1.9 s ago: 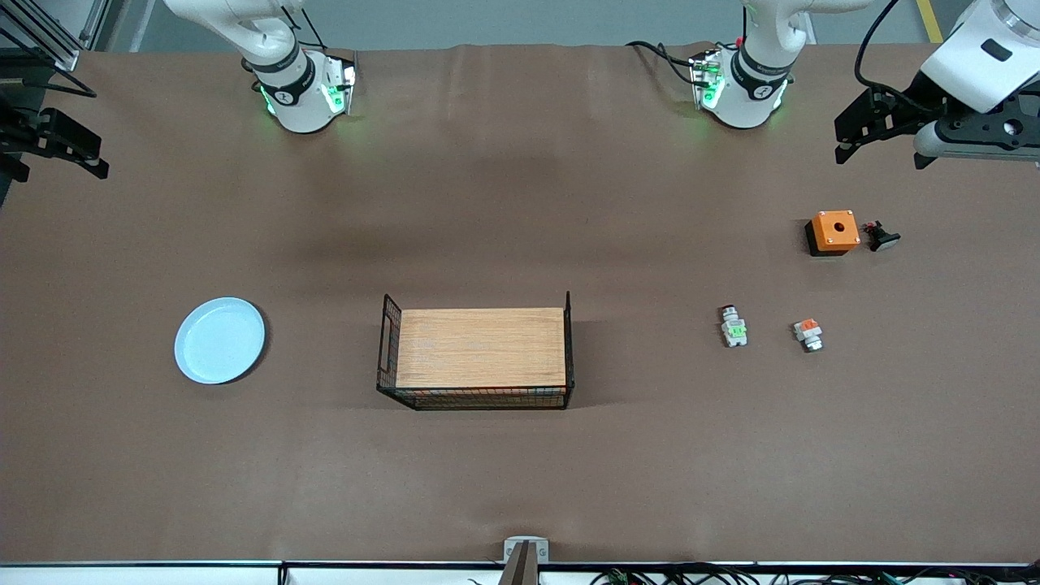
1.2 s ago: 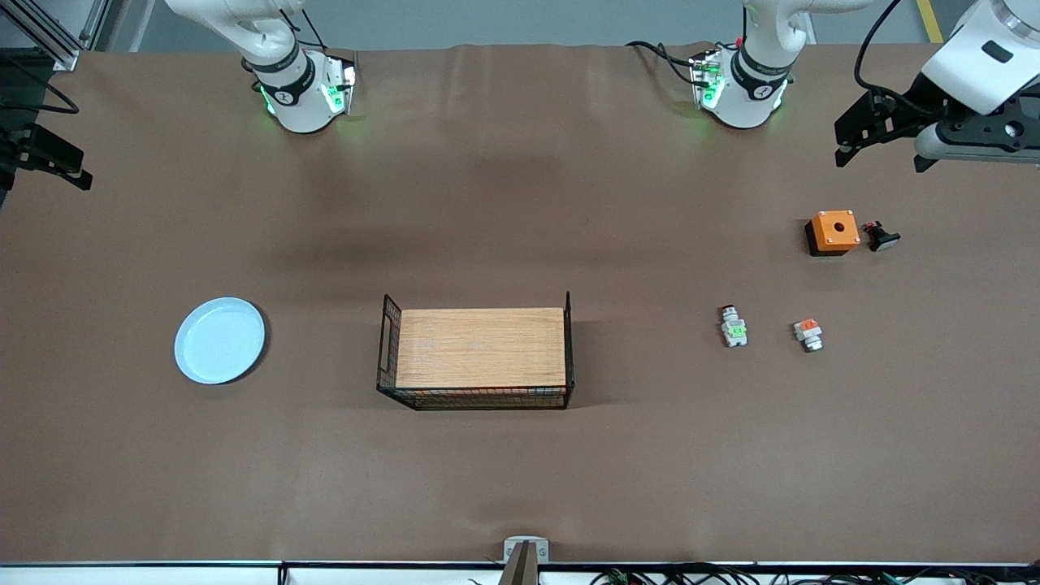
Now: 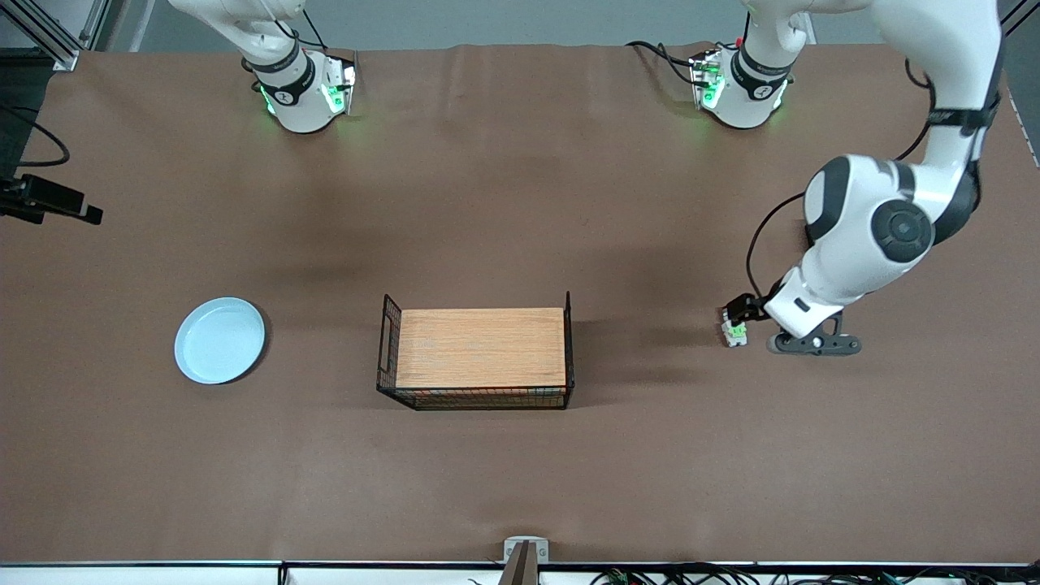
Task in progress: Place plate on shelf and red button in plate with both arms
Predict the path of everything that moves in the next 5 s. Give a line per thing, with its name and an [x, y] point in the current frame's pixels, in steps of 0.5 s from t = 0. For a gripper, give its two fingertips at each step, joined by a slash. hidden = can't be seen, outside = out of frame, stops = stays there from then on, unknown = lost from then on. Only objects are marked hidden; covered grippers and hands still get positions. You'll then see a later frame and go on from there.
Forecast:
red push button with green and grey body: [733, 327] [733, 327] [733, 327] [733, 327] [733, 327] [733, 327] [732, 326] [742, 311] [765, 266] [764, 251] [763, 237]
robot's left gripper: [734, 323]/[783, 325] [712, 344]/[755, 346] [720, 345]/[761, 343] [719, 341]/[760, 338] [714, 338]/[755, 334] [711, 336]/[751, 332] [719, 336]/[738, 333] [738, 327]/[756, 319] [764, 286]/[782, 271] [761, 256]/[780, 240] [761, 254]/[779, 238]
robot's right gripper: [46, 218]/[100, 218] [60, 260]/[101, 255] [76, 297]/[110, 284] [114, 316]/[141, 302] [147, 329]/[172, 315] [153, 344]/[181, 329] [151, 361]/[182, 346] [169, 364]/[198, 349] [180, 362]/[199, 352] [184, 363]/[199, 355] [189, 361]/[196, 357]

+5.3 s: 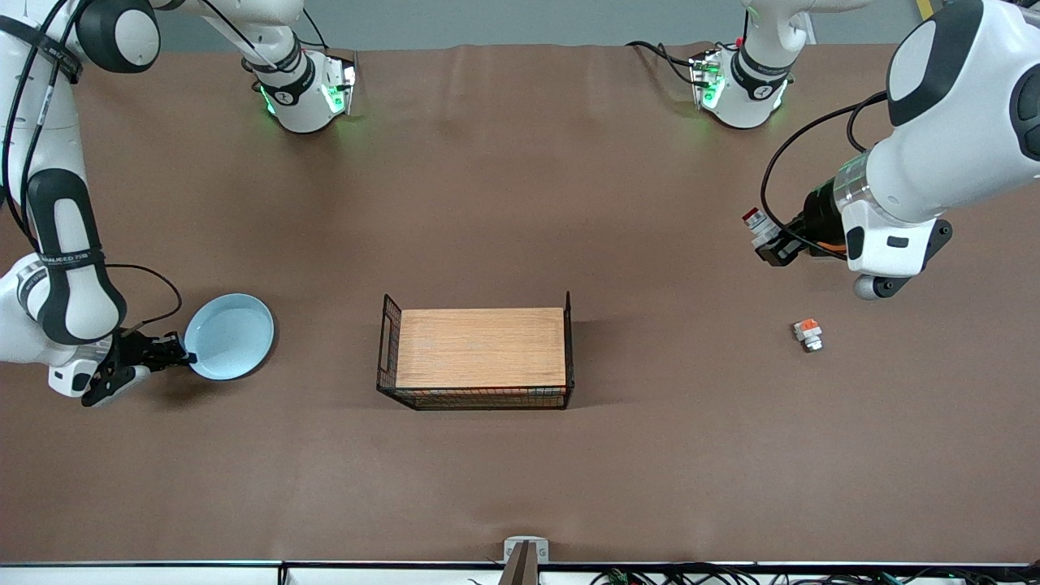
light blue plate: [229, 336] [232, 334] [231, 325] [220, 295] [209, 264] [216, 243] [268, 248] [328, 265] [354, 275] [411, 275] [442, 281]
robot's right gripper: [190, 360]/[194, 358] [194, 353]/[195, 352] [192, 345]/[193, 344] [175, 319]/[175, 318] [155, 273]/[155, 273] [164, 242]/[165, 242] [224, 239]/[225, 239] [277, 250]/[278, 250] [301, 261]/[303, 262] [367, 248]/[368, 248] [396, 256]/[397, 256]

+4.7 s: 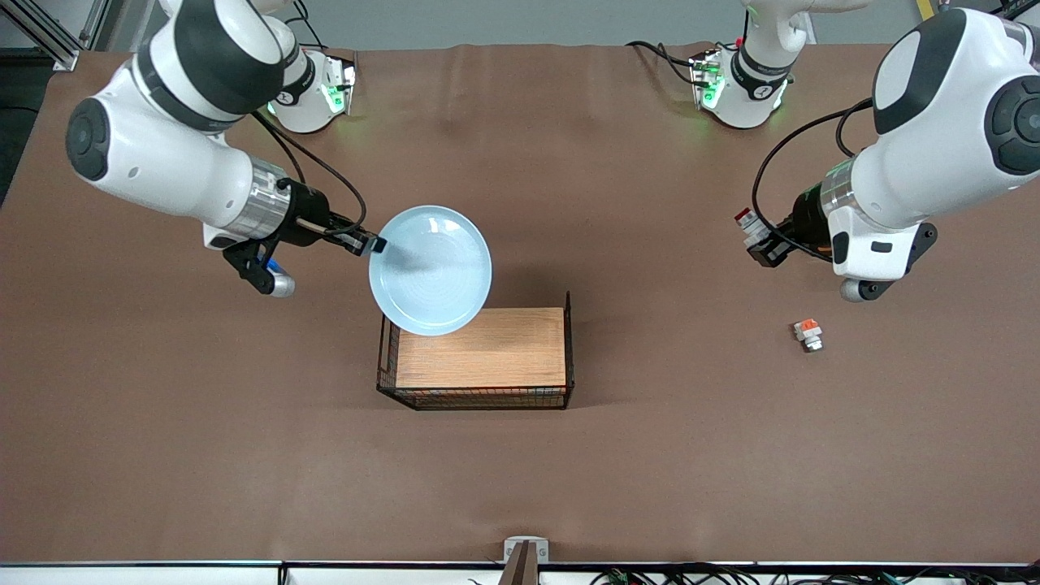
light blue plate: [431, 270] [449, 289] [455, 301] [457, 317] [461, 325] [466, 333] stops
red push button with green and grey body: [754, 228] [756, 228] [776, 237] [771, 239] [759, 236] [744, 232] [712, 226] [654, 243] [597, 271] [537, 294] [505, 307]
robot's left gripper: [753, 253]/[771, 237] [754, 254]/[772, 237] [780, 265]/[796, 246] [776, 265]/[790, 246] [760, 261]/[773, 240] [751, 258]/[762, 236] [721, 250]/[729, 226] [659, 261]/[665, 237] [609, 293]/[614, 269] [544, 315]/[550, 293] [501, 330]/[509, 311]
robot's right gripper: [382, 244]/[383, 245] [407, 263]/[408, 264] [415, 273]/[416, 274] [416, 291]/[417, 292] [421, 304]/[422, 305] [428, 308]/[429, 309] [423, 307]/[435, 315] [412, 294]/[439, 312] [384, 263]/[417, 285] [258, 228]/[309, 236] [138, 232]/[192, 225]

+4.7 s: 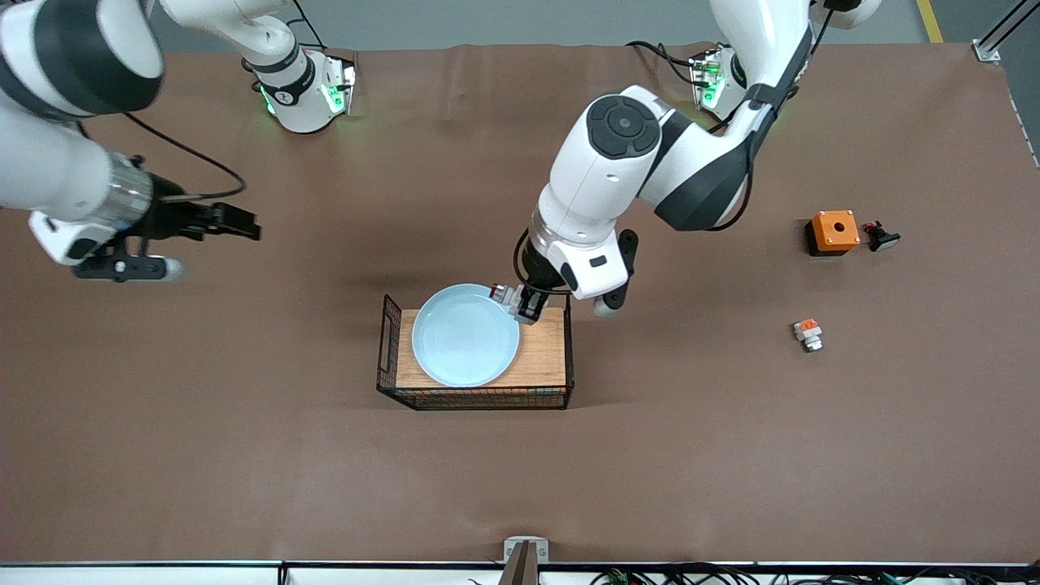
red push button with green and grey body: [512, 299] [499, 312] [487, 325] [481, 334] [481, 338] stops
robot's left gripper: [522, 318]/[529, 297] [490, 336]/[498, 317] [485, 341]/[492, 322] [486, 349]/[489, 330] [486, 350]/[488, 330] [486, 351]/[490, 324] [498, 348]/[505, 302] [550, 321]/[570, 271] [720, 303]/[762, 264] [844, 268]/[905, 259] [874, 243]/[941, 243]
robot's right gripper: [210, 234]/[262, 234] [101, 220]/[159, 211] [69, 178]/[133, 170] [54, 163]/[120, 157] [33, 155]/[101, 148] [35, 153]/[105, 146] outside/[74, 120] [21, 162]/[92, 150] [15, 160]/[87, 148] [21, 160]/[94, 149] [33, 152]/[103, 150]

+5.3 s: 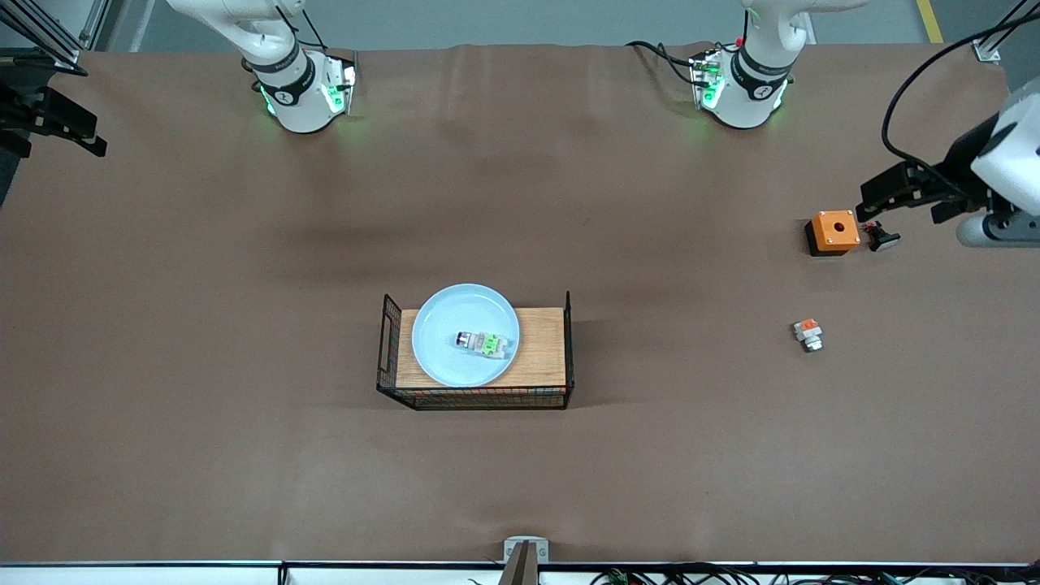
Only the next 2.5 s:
robot's left gripper: [861, 217]/[930, 218] [853, 190]/[921, 191] [854, 187]/[922, 189] [852, 185]/[923, 187] [842, 183]/[912, 187] [841, 183]/[911, 187]

